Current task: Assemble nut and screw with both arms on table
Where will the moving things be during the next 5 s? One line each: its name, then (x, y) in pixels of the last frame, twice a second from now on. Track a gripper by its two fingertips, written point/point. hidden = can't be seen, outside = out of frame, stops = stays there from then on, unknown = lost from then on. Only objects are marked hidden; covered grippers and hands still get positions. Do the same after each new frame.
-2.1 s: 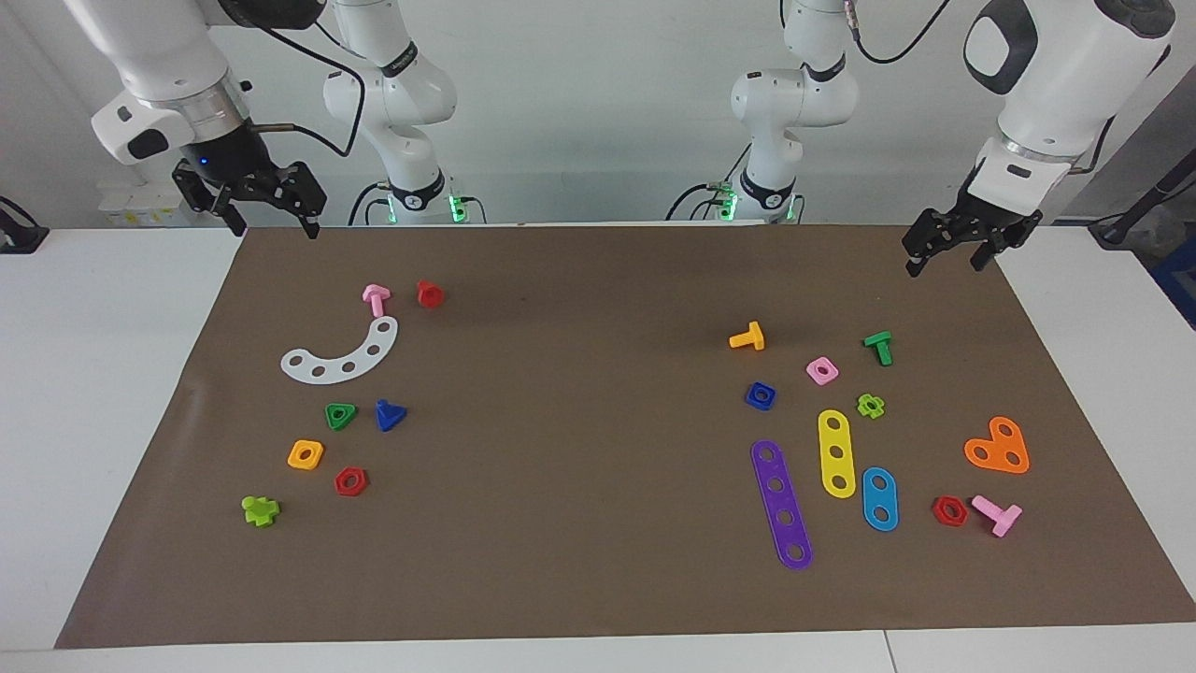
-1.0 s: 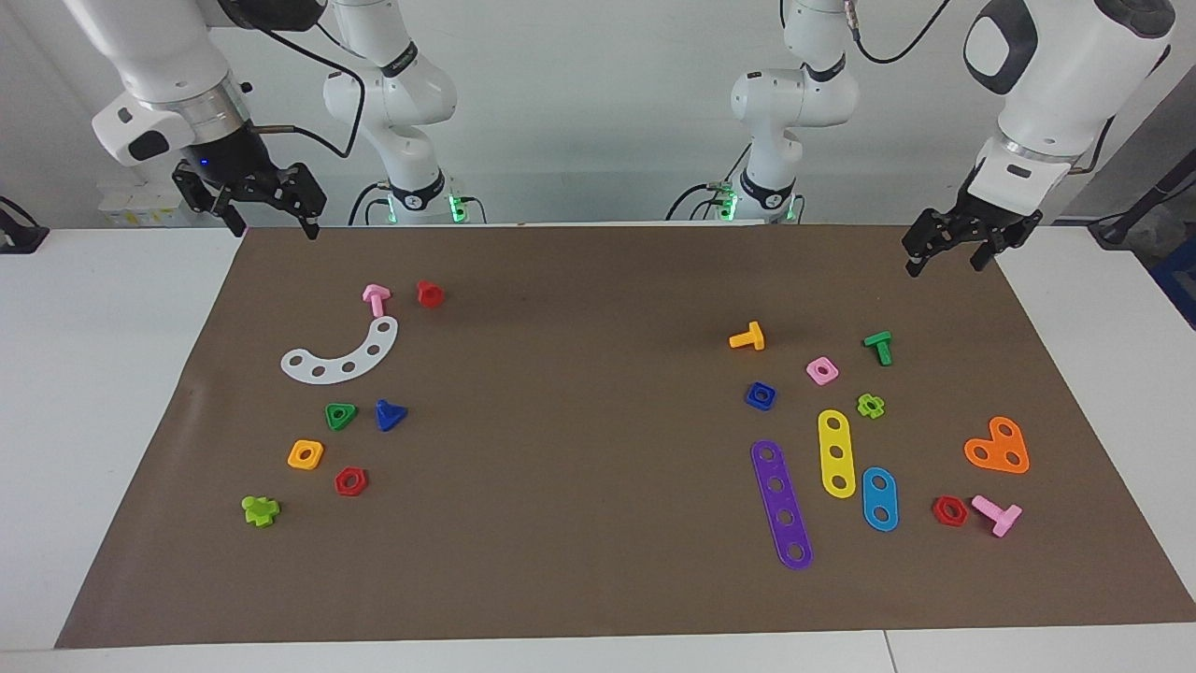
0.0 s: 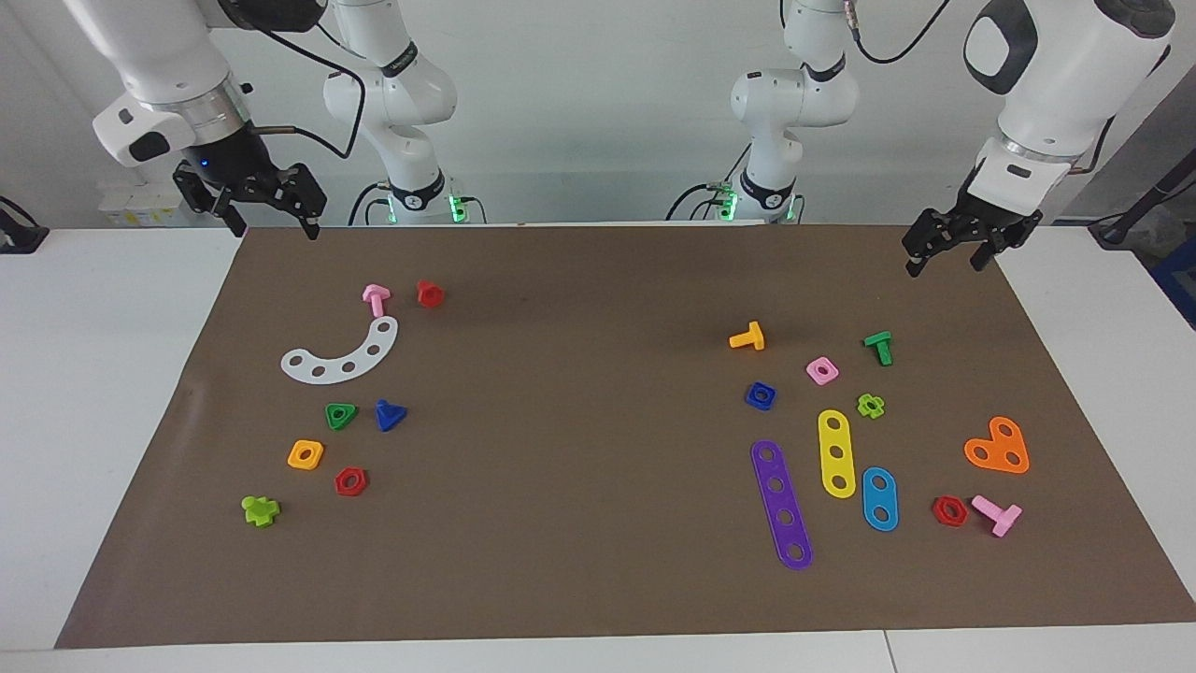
blue triangular-head screw: (389, 415) (389, 415) (389, 415) (389, 415) (389, 415) (389, 415) (389, 415) (405, 410) (485, 397) (618, 399) (632, 415)
robot's left gripper: (919, 270)/(979, 263) (919, 270)/(978, 263) (919, 270)/(978, 263) (919, 270)/(979, 263) (919, 270)/(978, 263) (919, 270)/(978, 263) (912, 270)/(972, 264) (888, 276)/(950, 278) (816, 339)/(872, 346) (774, 386)/(824, 402) (750, 393)/(792, 414)
robot's right gripper: (242, 230)/(310, 233) (243, 231)/(311, 234) (257, 260)/(323, 262) (333, 369)/(391, 365) (359, 411)/(403, 405) (372, 418)/(399, 413) (376, 420)/(394, 417) (376, 419)/(387, 417) (476, 394)/(488, 394) (631, 405)/(642, 405) (623, 419)/(633, 420)

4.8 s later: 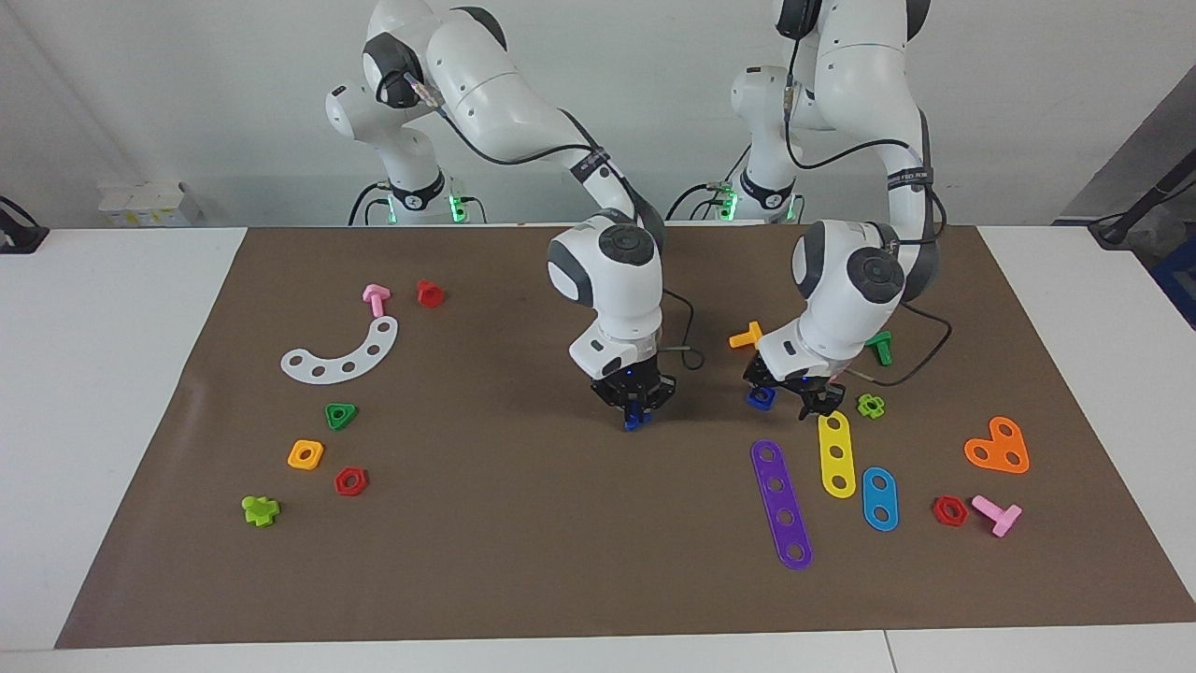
blue square nut: (761, 394) (761, 394) (761, 394) (761, 394) (756, 396) (697, 394) (633, 392) (627, 396) stops
robot's left gripper: (758, 395)/(803, 415) (749, 387)/(788, 410) (746, 387)/(781, 408) (752, 390)/(774, 403) (752, 395)/(776, 404) (667, 386)/(692, 387) (621, 392)/(646, 392) (614, 400)/(639, 400) (613, 401)/(638, 401) (612, 403)/(636, 403) (602, 404)/(650, 404)
robot's right gripper: (628, 420)/(638, 420) (616, 416)/(626, 417) (582, 397)/(632, 404) (389, 332)/(452, 345) (261, 275)/(324, 284) (222, 214)/(290, 222) (233, 219)/(301, 226) stops

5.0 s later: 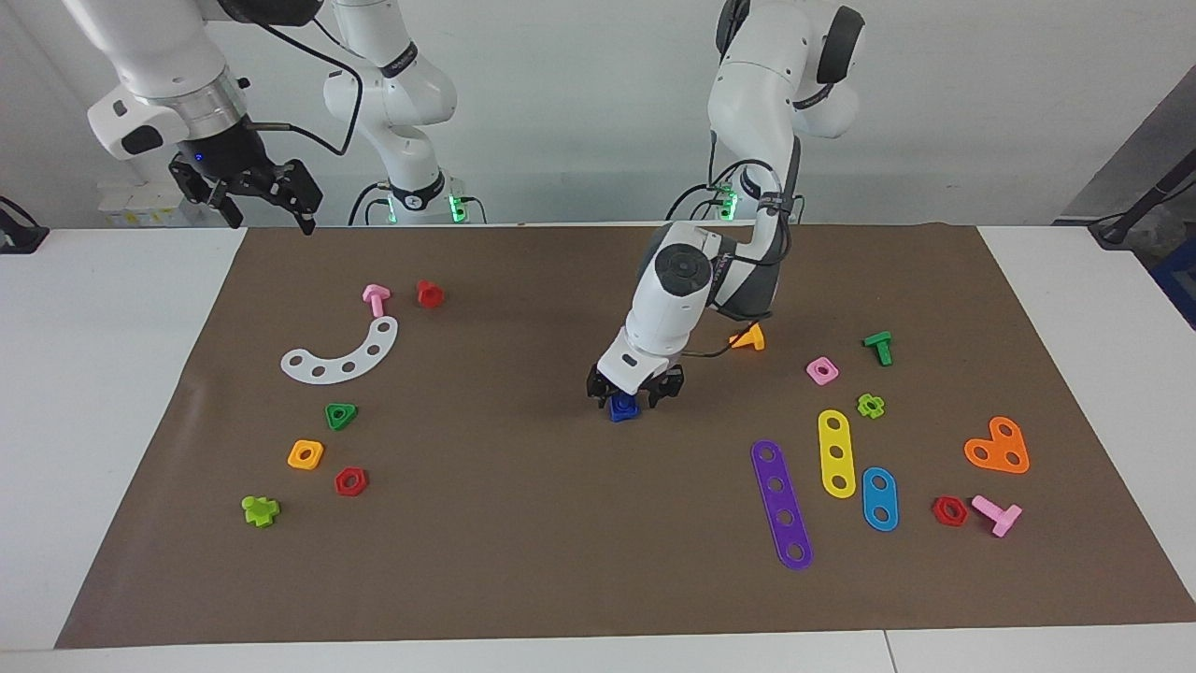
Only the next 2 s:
robot's left gripper: (603, 404)/(648, 404) (692, 430)/(744, 422) (890, 395)/(944, 391) (923, 318)/(987, 313) (927, 277)/(994, 274)

